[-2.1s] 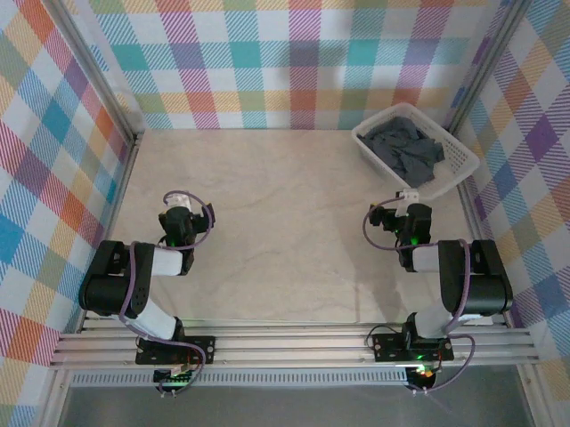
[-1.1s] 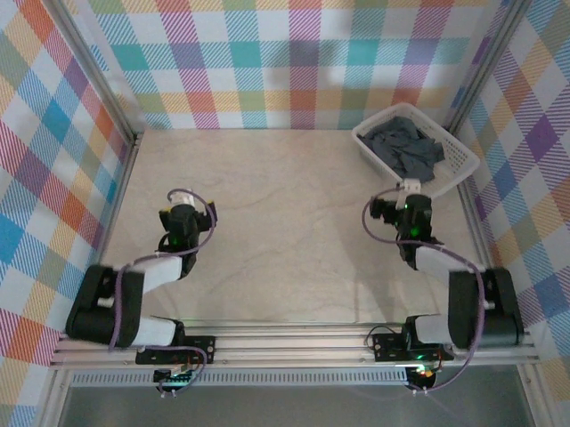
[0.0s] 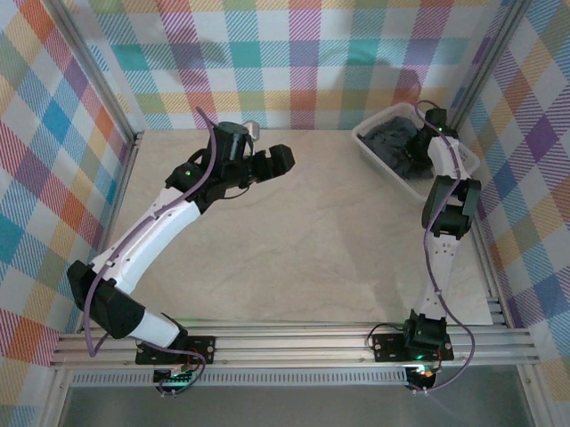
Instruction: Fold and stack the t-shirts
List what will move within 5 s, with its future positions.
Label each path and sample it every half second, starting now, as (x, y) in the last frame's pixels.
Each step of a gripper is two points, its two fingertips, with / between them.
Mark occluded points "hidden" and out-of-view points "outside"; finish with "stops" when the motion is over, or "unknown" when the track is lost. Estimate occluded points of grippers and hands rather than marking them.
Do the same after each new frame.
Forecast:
gray t-shirt: (403, 149) (403, 138) (408, 89) (289, 143) (254, 217) (253, 218) (259, 224) (268, 230) (273, 233) (271, 229) (263, 216)
robot's left gripper: (264, 167)/(289, 158) (261, 168)/(286, 159) (244, 176)/(272, 166) (176, 180)/(211, 162) (196, 217)/(223, 205) (218, 230)/(242, 222) (226, 240)/(227, 240) (231, 232)/(232, 232) (264, 234)/(284, 225) (262, 251)/(262, 251) (230, 189)/(233, 188)
robot's right gripper: (406, 155)/(411, 162) (409, 131)/(410, 132) (410, 30)/(411, 31) (251, 155)/(270, 151) (295, 178)/(311, 182) (284, 185)/(299, 188) (320, 198)/(320, 198) (343, 249)/(351, 253) (343, 203)/(356, 210) (340, 211)/(340, 212) (312, 268)/(314, 269)

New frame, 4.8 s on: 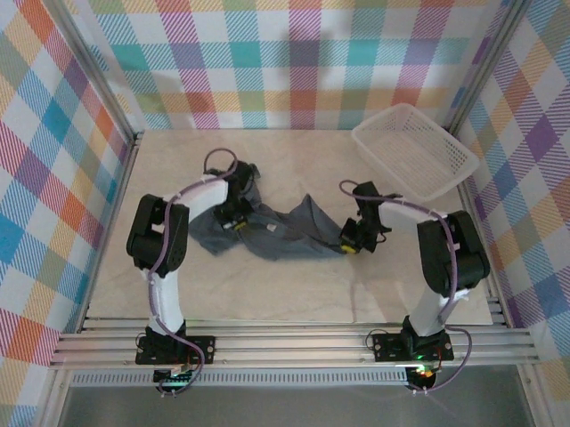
gray t-shirt: (263, 221) (263, 209) (260, 208) (260, 207) (256, 195) (253, 196) (251, 197) (253, 201) (264, 211) (274, 220) (277, 223)
robot's left gripper: (238, 225)/(238, 225) (222, 194)/(237, 188) (270, 228)/(289, 226) (272, 232)/(273, 232) (220, 216)/(221, 216) (168, 250)/(168, 249) (172, 238)/(172, 238) (168, 188)/(168, 188) (146, 187)/(146, 187) (165, 183)/(176, 171) (159, 267)/(173, 253)
robot's right gripper: (344, 248)/(345, 249) (322, 234)/(331, 240) (329, 214)/(338, 220) (337, 218)/(346, 225) (325, 206)/(333, 212) (273, 184)/(282, 193) (289, 178)/(289, 179) (339, 112)/(339, 113) (386, 124)/(386, 125) (343, 128)/(351, 138) (339, 194)/(351, 204)

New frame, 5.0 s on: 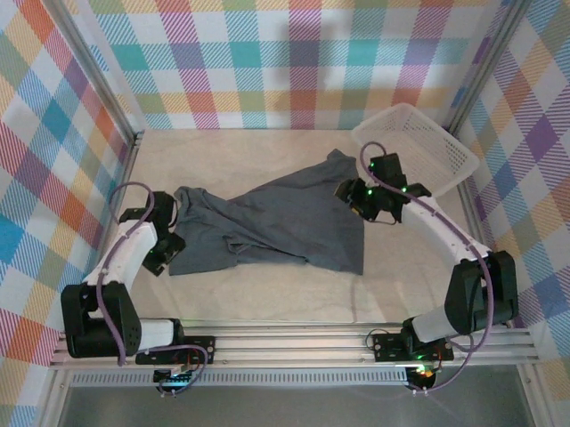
gray t-shirt: (277, 223) (277, 223) (277, 222) (273, 222) (271, 222) (272, 222) (273, 216) (285, 206) (300, 199) (290, 177) (280, 155)
white plastic basket: (414, 152) (414, 152) (414, 152) (414, 152) (414, 152) (414, 152) (414, 152) (414, 152) (426, 151) stops
robot's left gripper: (159, 268)/(173, 254) (171, 273)/(181, 262) (168, 241)/(168, 241) (152, 215)/(152, 215) (154, 212)/(154, 212) (162, 215)/(162, 214) (175, 217)/(175, 216) (201, 217)/(201, 216) (209, 218)/(209, 217) (187, 178)/(187, 177) (133, 98)/(133, 97)
robot's right gripper: (339, 195)/(351, 205) (340, 225)/(352, 235) (354, 256)/(367, 271) (350, 258)/(359, 273) (346, 258)/(355, 271) (337, 267)/(347, 281) (343, 215)/(343, 216) (364, 176)/(364, 176) (380, 172)/(380, 172) (372, 139)/(372, 139) (401, 74)/(402, 74)

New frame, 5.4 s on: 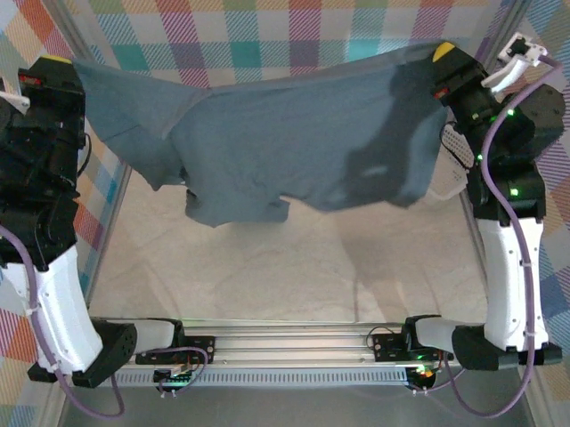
gray t-shirt: (272, 138) (263, 120) (254, 102) (256, 139) (263, 185) (262, 189) (262, 199) (267, 209) stops
robot's left gripper: (64, 59)/(64, 58) (174, 111)/(175, 111) (120, 52)/(120, 51) (163, 182)/(164, 179) (185, 244)/(189, 232) (200, 240)/(202, 235) (193, 272)/(196, 267) (190, 283)/(199, 269) (184, 312)/(194, 301) (196, 306)/(197, 305) (190, 304)/(191, 303)
robot's right gripper: (441, 47)/(442, 47) (354, 96)/(354, 96) (378, 35)/(378, 35) (385, 139)/(385, 140) (363, 194)/(372, 201) (341, 206)/(349, 210) (336, 227)/(344, 230) (351, 236)/(364, 242) (347, 230)/(360, 236) (350, 242)/(362, 249) (380, 253)/(391, 263)

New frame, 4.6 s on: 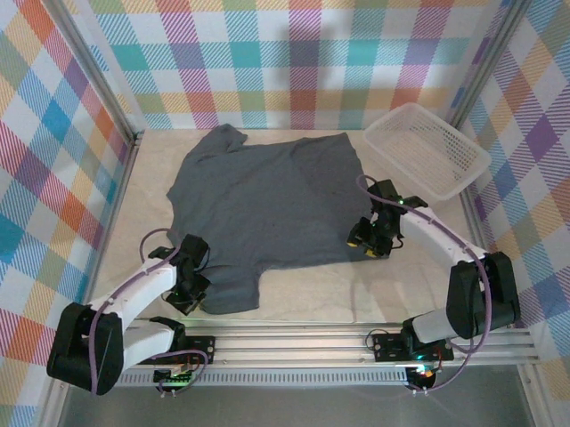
gray t-shirt: (268, 210) (268, 210) (268, 212) (266, 216) (267, 208) (267, 193) stops
robot's left gripper: (196, 304)/(196, 304) (190, 303)/(190, 303) (192, 303)/(192, 303) (198, 308)/(198, 308) (207, 246)/(208, 246) (195, 200)/(196, 200) (195, 185)/(195, 184) (199, 180)/(200, 179) (188, 179)/(203, 169) (173, 245)/(184, 231) (178, 248)/(184, 240)
robot's right gripper: (353, 244)/(365, 251) (380, 254)/(390, 263) (383, 259)/(383, 259) (381, 265)/(381, 265) (376, 240)/(377, 241) (375, 213)/(376, 214) (375, 210)/(375, 210) (373, 207)/(373, 207) (367, 199)/(377, 206) (371, 225)/(385, 236) (369, 229)/(377, 238)

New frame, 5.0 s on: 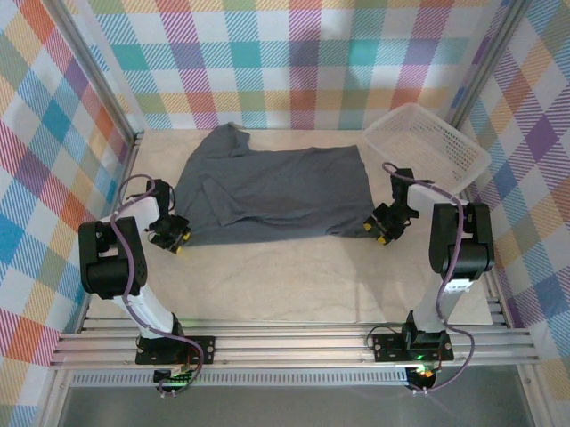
gray t-shirt: (268, 189) (266, 192) (266, 208) (266, 223) (266, 230) (266, 230) (266, 230) (266, 230) (266, 230) (266, 230) (260, 237)
robot's left gripper: (178, 248)/(184, 240) (173, 240)/(173, 240) (168, 271)/(168, 271) (168, 272)/(175, 258) (208, 274)/(213, 261) (214, 264)/(217, 258) (227, 238)/(227, 238) (256, 220)/(256, 220) (248, 218)/(261, 213) (197, 253)/(200, 250) (184, 275)/(186, 273)
robot's right gripper: (369, 229)/(377, 238) (377, 230)/(377, 230) (383, 268)/(383, 268) (373, 254)/(385, 265) (320, 232)/(332, 241) (320, 231)/(331, 240) (322, 228)/(332, 237) (322, 230)/(333, 239) (327, 233)/(337, 241) (340, 252)/(346, 256) (328, 268)/(334, 270)

